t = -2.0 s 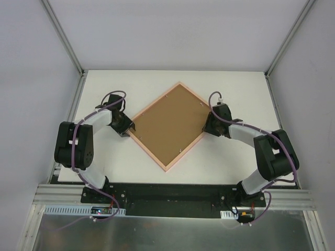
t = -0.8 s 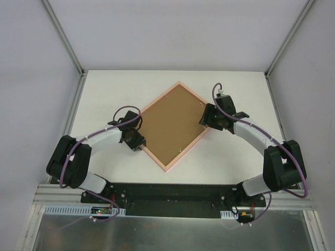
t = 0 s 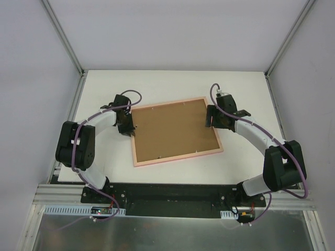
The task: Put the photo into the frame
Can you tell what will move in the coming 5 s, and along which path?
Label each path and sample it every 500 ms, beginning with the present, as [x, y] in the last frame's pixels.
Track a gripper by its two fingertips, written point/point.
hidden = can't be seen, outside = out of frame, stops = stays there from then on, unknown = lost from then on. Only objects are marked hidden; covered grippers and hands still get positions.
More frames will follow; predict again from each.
pink picture frame: [173, 130] [172, 136] [171, 139] [171, 139] [171, 139] stops
robot's right gripper: [207, 124]/[220, 125] [209, 127]/[222, 129] [209, 142]/[222, 144] [208, 144]/[217, 145] [209, 145]/[215, 145] [210, 144]/[213, 144] [207, 138]/[216, 139] [207, 134]/[215, 136] [207, 135]/[215, 136] [211, 135]/[214, 135] [211, 134]/[214, 135]

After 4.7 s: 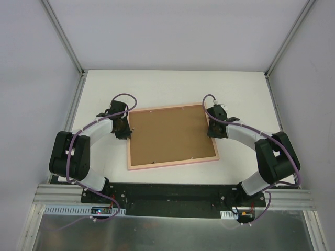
robot's left gripper: [128, 137]/[129, 137] [128, 138]/[132, 136] [126, 130]/[134, 128] [126, 130]/[134, 128] [127, 131]/[136, 129] [129, 130]/[132, 129] stops

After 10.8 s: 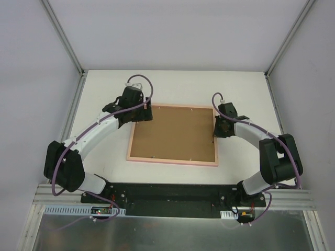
pink picture frame: [174, 134] [175, 134] [176, 134] [176, 132] [176, 132] [176, 132] [176, 129] [180, 115] [173, 105] [161, 90] [149, 81]
robot's left gripper: [138, 118]/[152, 117] [170, 142]/[181, 154] [177, 149]/[187, 164] [187, 155]/[191, 173] [191, 154]/[193, 169] [189, 154]/[189, 158] [190, 151]/[190, 154] [198, 118]/[199, 121] [188, 97]/[190, 101] [171, 76]/[174, 79] [152, 53]/[155, 54]
robot's right gripper: [216, 135]/[216, 135] [217, 137]/[218, 138] [217, 137]/[218, 137] [218, 135]/[219, 135] [218, 134]/[219, 134] [218, 133]/[219, 134] [214, 125]/[226, 127] [241, 100]/[258, 106] [240, 103]/[257, 110] [233, 109]/[249, 115] [227, 114]/[241, 120]

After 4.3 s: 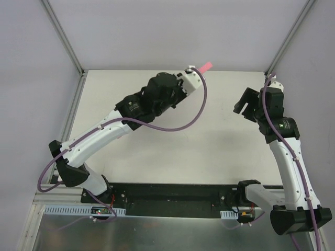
pink picture frame: [165, 95] [152, 80] [141, 84] [152, 117] [168, 128] [175, 133] [176, 137] stops
robot's left gripper: [179, 85]/[181, 89] [160, 60]/[163, 62] [141, 53]/[144, 53] [144, 83]/[146, 82] [147, 106]/[149, 104] [153, 114]/[155, 112] [151, 120]/[156, 116] [145, 121]/[152, 117] [135, 122]/[140, 119] [135, 137]/[140, 135] [130, 140]/[145, 135]
robot's right gripper: [237, 106]/[253, 113] [228, 113]/[243, 119] [225, 114]/[239, 119] [222, 118]/[236, 123] [213, 127]/[226, 131] [207, 130]/[219, 134] [205, 131]/[216, 135] [204, 130]/[216, 134] [205, 131]/[217, 136] [207, 135]/[220, 138] [209, 138]/[224, 143]

